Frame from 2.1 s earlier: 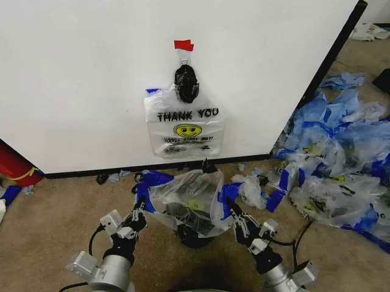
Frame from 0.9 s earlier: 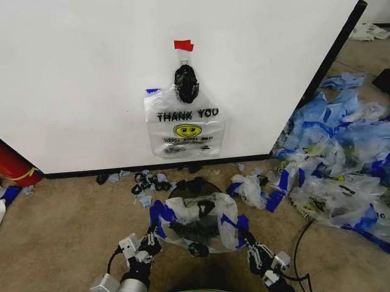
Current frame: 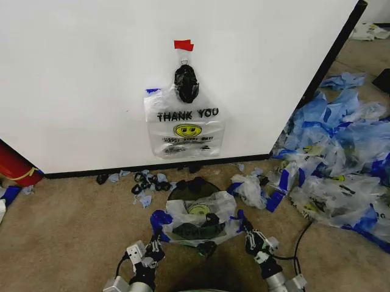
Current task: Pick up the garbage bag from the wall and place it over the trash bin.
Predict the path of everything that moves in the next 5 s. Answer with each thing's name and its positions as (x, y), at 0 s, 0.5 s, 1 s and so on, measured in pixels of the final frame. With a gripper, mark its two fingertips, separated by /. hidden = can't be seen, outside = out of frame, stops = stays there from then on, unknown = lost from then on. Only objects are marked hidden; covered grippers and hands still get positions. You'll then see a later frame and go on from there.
robot's left gripper: (160, 229)/(160, 229) (160, 231)/(160, 231) (157, 231)/(157, 231) (157, 232)/(157, 232) (154, 231)/(154, 231) (151, 232)/(155, 231) (142, 238)/(158, 231) (135, 238)/(158, 230) (134, 237)/(157, 229) (137, 238)/(159, 230) (139, 239)/(161, 231)
robot's right gripper: (243, 217)/(243, 217) (242, 222)/(242, 222) (242, 216)/(242, 216) (243, 215)/(243, 215) (243, 214)/(243, 214) (245, 214)/(243, 215) (253, 214)/(240, 218) (260, 215)/(241, 220) (260, 213)/(241, 219) (261, 216)/(242, 222) (255, 221)/(237, 230)

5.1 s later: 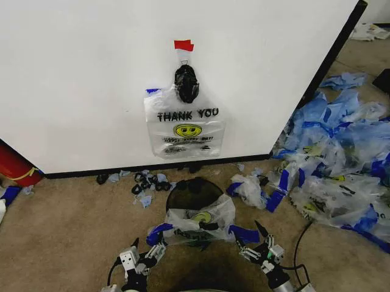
robot's left gripper: (139, 238)/(161, 230) (140, 236)/(162, 229) (142, 236)/(164, 228) (142, 235)/(163, 228) (143, 235)/(164, 227) (143, 234)/(164, 227) (143, 234)/(164, 226) (143, 233)/(165, 225) (141, 240)/(164, 232) (135, 247)/(159, 240) (127, 234)/(153, 229)
robot's right gripper: (255, 221)/(237, 230) (257, 221)/(239, 231) (255, 223)/(238, 236) (254, 225)/(238, 239) (253, 226)/(238, 243) (251, 229)/(238, 249) (249, 227)/(236, 247) (248, 220)/(234, 239) (247, 217)/(234, 236) (247, 219)/(234, 239) (248, 222)/(235, 243)

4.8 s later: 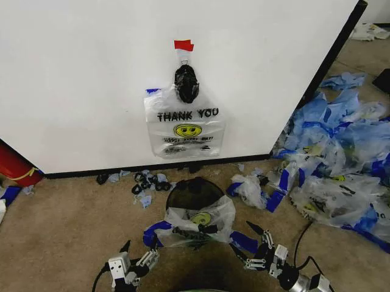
clear plastic bag with blue handles: (199, 224) (199, 224) (199, 224) (199, 224) (199, 224) (199, 224) (199, 223) (198, 224) (193, 218) (184, 206) (184, 203)
black mesh trash bin: (194, 212) (194, 212) (194, 212) (194, 212) (194, 212) (194, 212) (195, 211) (195, 211) (187, 205) (176, 198) (174, 198)
robot's left gripper: (131, 241)/(156, 235) (125, 211)/(152, 209) (148, 177)/(169, 183) (160, 178)/(174, 190) (186, 177)/(198, 189) (183, 178)/(194, 190) (183, 181)/(189, 187) (189, 185)/(189, 185) (177, 175)/(177, 176) (154, 174)/(155, 174) (148, 177)/(149, 177)
robot's right gripper: (247, 223)/(233, 243) (249, 221)/(235, 241) (247, 212)/(231, 231) (244, 209)/(227, 224) (247, 212)/(230, 226) (248, 212)/(230, 226) (248, 211)/(230, 225) (248, 210)/(230, 224) (247, 208)/(229, 222) (245, 203)/(228, 218) (246, 201)/(228, 215)

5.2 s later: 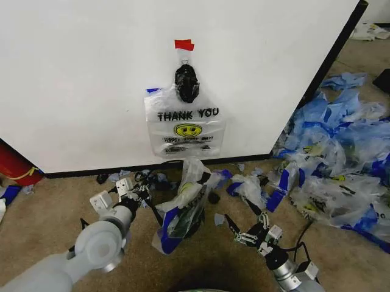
clear plastic bag with blue handles: (186, 204) (185, 207) (183, 208) (182, 210) (181, 211) stops
black mesh trash bin: (176, 200) (173, 204) (170, 205) (168, 205) (166, 205) stops
robot's left gripper: (148, 181)/(149, 181) (145, 188)/(145, 187) (142, 192)/(142, 192) (141, 193)/(142, 193) (140, 195)/(146, 193) (132, 191)/(151, 187) (129, 185)/(153, 182) stops
robot's right gripper: (246, 201)/(229, 215) (248, 196)/(231, 210) (247, 197)/(230, 210) (248, 197)/(230, 211) (248, 197)/(230, 211) (246, 196)/(228, 211) (245, 200)/(225, 208) (236, 205)/(215, 207) (219, 200)/(198, 201) (213, 204)/(192, 205) (206, 203)/(188, 204)

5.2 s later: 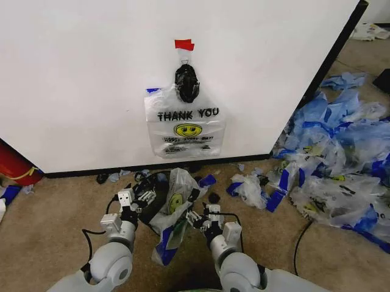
clear plastic bag with blue handles: (179, 212) (179, 214) (182, 210) (185, 207) (186, 207) (186, 206) (187, 205) (189, 203) (187, 199) (185, 197) (183, 196)
black mesh trash bin: (164, 205) (164, 207) (166, 206) (168, 206) (168, 206) (169, 206) (171, 204) (175, 202) (180, 198) (183, 195) (186, 193)
robot's left gripper: (131, 184)/(152, 181) (131, 185)/(152, 182) (132, 181)/(154, 178) (156, 187)/(178, 183) (164, 195)/(185, 191) (164, 197)/(183, 193) (169, 196)/(179, 193) (169, 193)/(169, 193) (159, 191)/(159, 191) (141, 190)/(141, 190) (132, 193)/(132, 193)
robot's right gripper: (203, 203)/(188, 204) (191, 201)/(184, 202) (187, 199)/(187, 199) (195, 191)/(195, 191) (194, 190)/(194, 190) (192, 191)/(191, 191) (193, 191)/(193, 191) (199, 189)/(199, 189) (206, 186)/(205, 186) (213, 184)/(213, 184) (215, 183)/(215, 183)

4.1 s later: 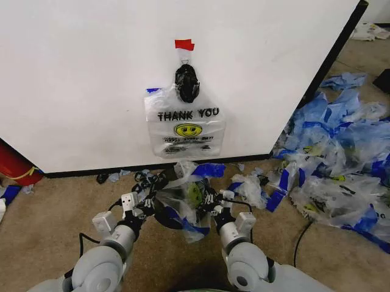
clear plastic bag with blue handles: (186, 198) (185, 197) (183, 195) (184, 194) (184, 193) (181, 192) (178, 191) (174, 194) (171, 196) (171, 199) (171, 204)
black mesh trash bin: (181, 197) (184, 195) (187, 193) (188, 192) (188, 191) (187, 190) (185, 189) (182, 193) (179, 198) (177, 200) (175, 204)
robot's left gripper: (157, 192)/(157, 192) (139, 191)/(139, 191) (134, 196)/(135, 196) (140, 190)/(141, 190) (136, 188)/(151, 187) (133, 177)/(159, 181) (165, 194)/(181, 184) (167, 197)/(182, 185) (169, 198)/(183, 186) (174, 196)/(180, 190) (178, 187)/(178, 187)
robot's right gripper: (207, 186)/(206, 186) (213, 184)/(213, 184) (216, 182)/(216, 182) (216, 182)/(216, 182) (217, 181)/(217, 181) (216, 179)/(216, 179) (212, 178)/(211, 178) (207, 180)/(207, 180) (203, 184)/(203, 184) (202, 185)/(201, 185) (200, 190)/(200, 190)

